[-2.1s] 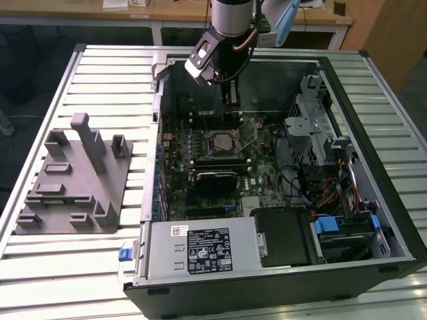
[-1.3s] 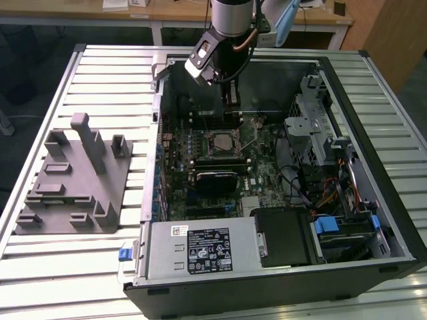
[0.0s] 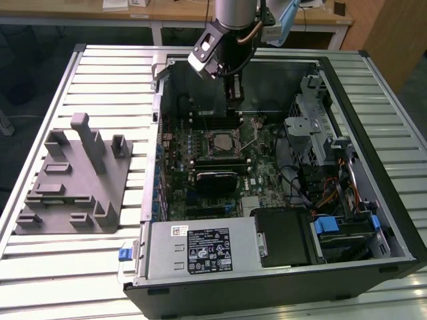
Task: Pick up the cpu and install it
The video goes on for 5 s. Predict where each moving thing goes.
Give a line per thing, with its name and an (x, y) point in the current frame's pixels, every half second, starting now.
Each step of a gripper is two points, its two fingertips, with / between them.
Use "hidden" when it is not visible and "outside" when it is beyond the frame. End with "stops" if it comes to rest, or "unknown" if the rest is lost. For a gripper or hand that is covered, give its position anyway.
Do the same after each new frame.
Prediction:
gripper: (228, 135)/(228, 135) (237, 135)/(237, 134) (246, 134)/(246, 134) (254, 134)/(254, 134) (260, 133)/(260, 133) (265, 133)/(265, 133) (270, 134)/(270, 133) (271, 137)/(271, 136) (270, 140)/(270, 140) (269, 143)/(269, 143) (268, 146)/(268, 145)

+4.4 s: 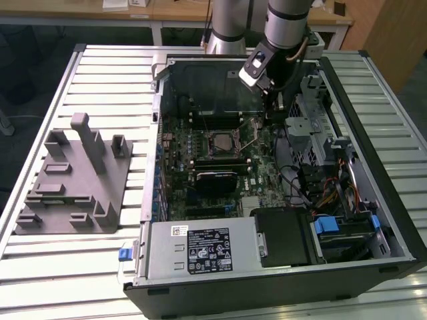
metal CPU socket retention plate: (248, 134) (248, 134) (248, 134) (244, 133) (241, 132) (238, 132) (234, 133) (230, 137) (225, 140) stops
gripper: (270, 142)/(270, 142) (268, 145)/(268, 145) (267, 147)/(267, 147) (267, 148)/(267, 148) (264, 148)/(264, 148) (254, 148)/(254, 148) (244, 148)/(244, 148) (234, 148)/(234, 148) (231, 148)/(231, 148) stops

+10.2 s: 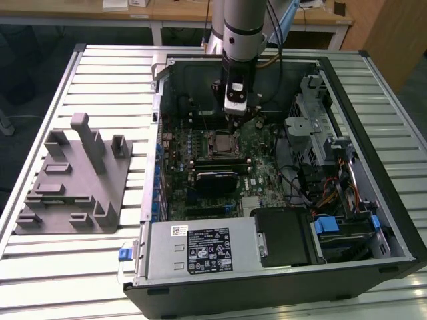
gripper: (230, 149)/(230, 149) (230, 149)/(230, 149) (230, 149)/(229, 149) (230, 149)/(229, 149) (230, 149)/(229, 149) (230, 149)/(229, 149) (230, 149)/(229, 149) (229, 150)/(229, 150) (227, 152)/(226, 152) (224, 154)/(223, 154) (222, 155)/(221, 155)

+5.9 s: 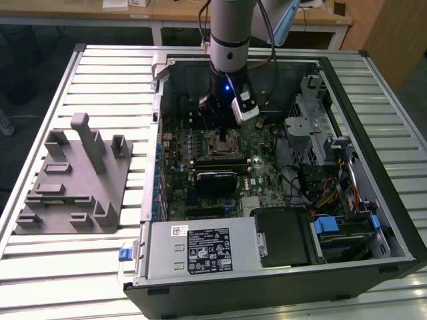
gripper: (218, 157)/(218, 157) (214, 158)/(214, 158) (210, 159)/(209, 159) stops

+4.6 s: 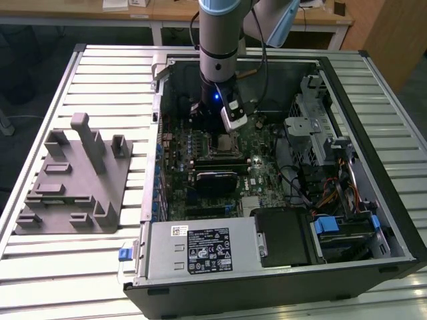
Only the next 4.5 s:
gripper: (210, 161)/(209, 161) (210, 160)/(209, 160) (210, 157)/(209, 157) (210, 153)/(210, 153) (210, 153)/(210, 153) (213, 152)/(213, 152) (218, 152)/(218, 152) (220, 150)/(220, 150) (220, 147)/(220, 147) (221, 146)/(220, 146)

